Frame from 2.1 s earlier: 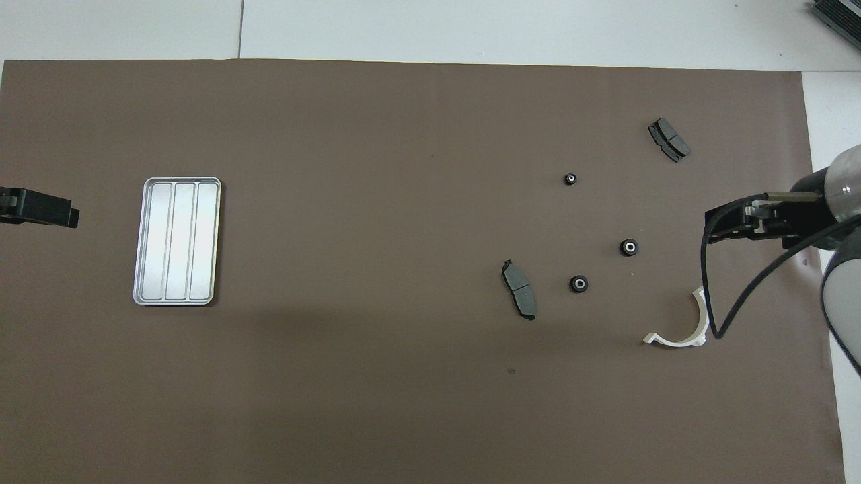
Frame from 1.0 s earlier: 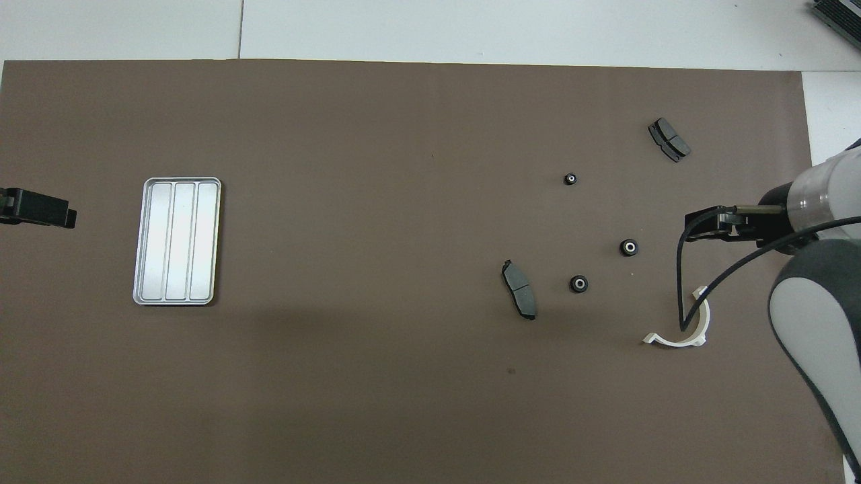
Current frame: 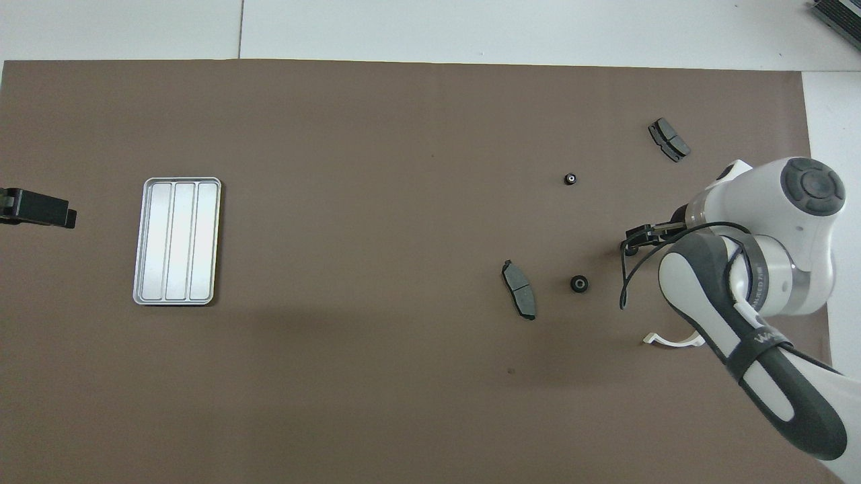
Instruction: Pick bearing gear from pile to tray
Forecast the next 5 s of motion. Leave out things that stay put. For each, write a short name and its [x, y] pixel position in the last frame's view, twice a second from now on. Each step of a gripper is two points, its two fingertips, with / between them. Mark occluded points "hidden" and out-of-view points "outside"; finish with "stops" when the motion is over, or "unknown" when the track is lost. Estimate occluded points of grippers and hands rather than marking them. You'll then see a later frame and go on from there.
black bearing gear: [628, 247] [628, 247] [628, 247] [628, 247] hidden hidden hidden hidden hidden [405, 246] [405, 246]
robot's left gripper: [60, 216]/outside [60, 216]/outside [60, 216]/outside [60, 216]/outside [60, 216]/outside [60, 216]/outside [60, 216]/outside [62, 218]/outside [169, 229]/[98, 233] [332, 214]/[275, 226] [403, 210]/[354, 223]
robot's right gripper: [682, 236]/[634, 241] [666, 238]/[621, 243] [647, 245]/[611, 249] [640, 245]/[624, 247] [616, 237]/[599, 238] [525, 240]/[507, 238] [449, 254]/[431, 252] [417, 243]/[400, 241] [434, 246]/[389, 238] [506, 232]/[458, 225] [581, 259]/[532, 256]

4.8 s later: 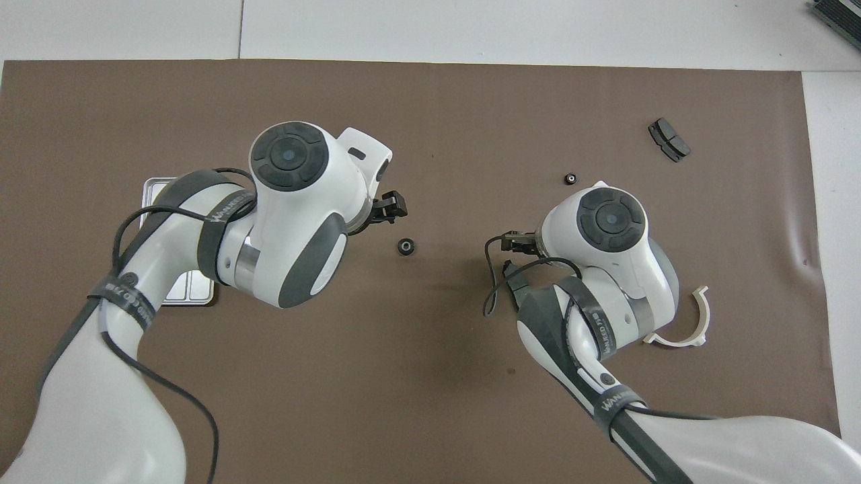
black bearing gear: [405, 246] [405, 246] hidden hidden hidden hidden hidden hidden hidden [320, 186] [197, 198]
robot's left gripper: [383, 213]/[331, 226] [419, 215]/[372, 228] [423, 242]/[381, 251] [422, 246]/[389, 253] [419, 247]/[391, 251] [416, 245]/[391, 248] [414, 245]/[392, 247] [412, 246]/[395, 248] [409, 244]/[392, 246] [334, 194]/[315, 197] [181, 190]/[161, 190]
robot's right gripper: [563, 248]/[515, 244] [596, 273]/[548, 273] [601, 284]/[556, 285] [593, 289]/[566, 289] [591, 283]/[566, 284] [588, 283]/[568, 283] [586, 275]/[569, 275] [566, 248]/[548, 248] [514, 244]/[496, 243] [484, 243]/[466, 241] [429, 248]/[411, 245]

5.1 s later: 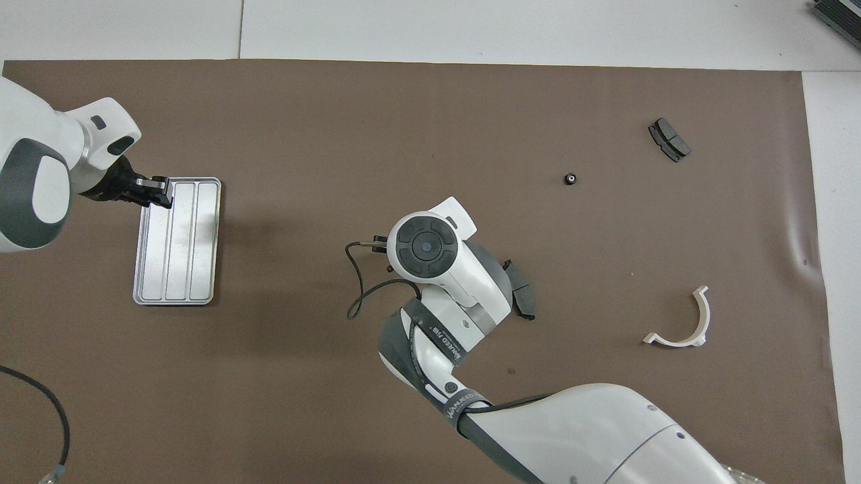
black bearing gear: [165, 202] [175, 224] [184, 228] [187, 219] [187, 219] hidden [187, 219] stops
robot's left gripper: [163, 197]/[144, 196] [174, 225]/[156, 224] [179, 225]/[162, 223] [191, 218]/[150, 212] [270, 197]/[226, 196] [386, 242]/[365, 243] [418, 227]/[399, 229] [419, 221]/[389, 224] [419, 236]/[389, 239] [414, 243]/[396, 244] [413, 244]/[396, 245]
robot's right gripper: [421, 249]/[404, 247] [427, 248]/[393, 244] [491, 204]/[444, 198] [578, 171]/[532, 169] [596, 175]/[553, 174] [586, 177]/[557, 177] [578, 176]/[566, 176] [576, 175]/[565, 175] [578, 170]/[567, 170] [584, 172]/[572, 172] [576, 173]/[564, 173]

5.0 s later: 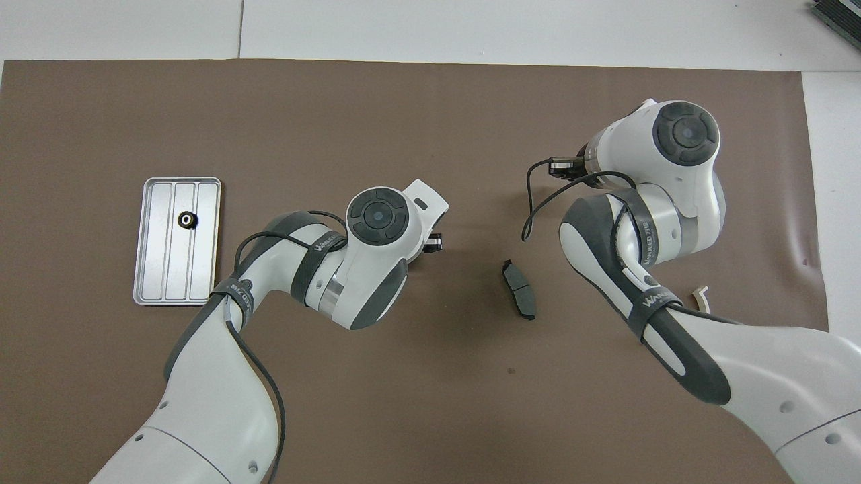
black bearing gear: hidden [352, 210] [188, 205] [164, 249] [167, 258] [167, 258] hidden [167, 258] stops
robot's left gripper: [413, 244]/[396, 245] [356, 198]/[338, 201] [182, 198]/[163, 196] [169, 244]/[152, 241] [176, 245]/[145, 239] [259, 195]/[209, 195] [391, 225]/[352, 227] [422, 224]/[389, 225] [426, 249]/[397, 248] [426, 253]/[401, 252] [422, 251]/[405, 251]
robot's right gripper: [577, 173]/[566, 172] [541, 184]/[529, 183] [462, 223]/[450, 222] [425, 249]/[414, 248] [446, 243]/[402, 238] [529, 185]/[482, 170] [638, 175]/[581, 157] [747, 190]/[675, 177] [757, 212]/[685, 203] [749, 220]/[678, 214] [750, 219]/[679, 218]

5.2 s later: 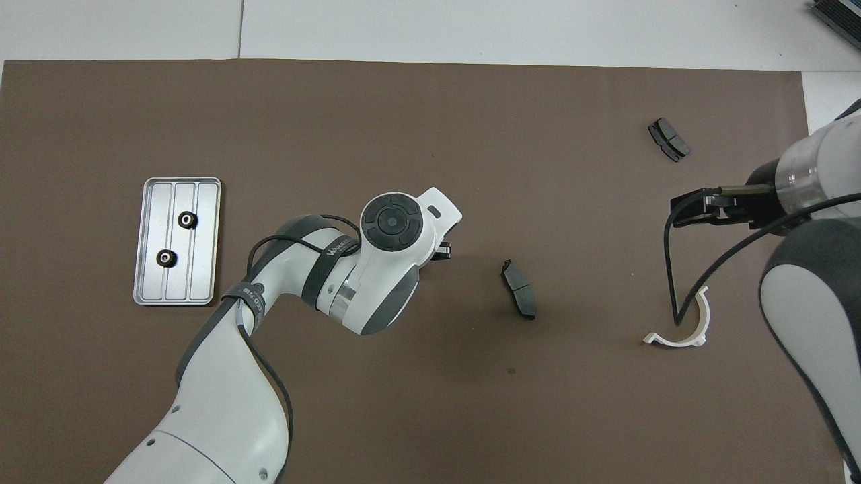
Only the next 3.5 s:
small black bearing gear: hidden [389, 208] [310, 214] [189, 226] [190, 245] stops
robot's left gripper: [420, 250]/[407, 250] [407, 237]/[395, 237] [282, 193]/[269, 193] [175, 221]/[163, 219] [188, 241]/[176, 238] [202, 242]/[160, 233] [172, 197]/[118, 185] [122, 175]/[58, 160]

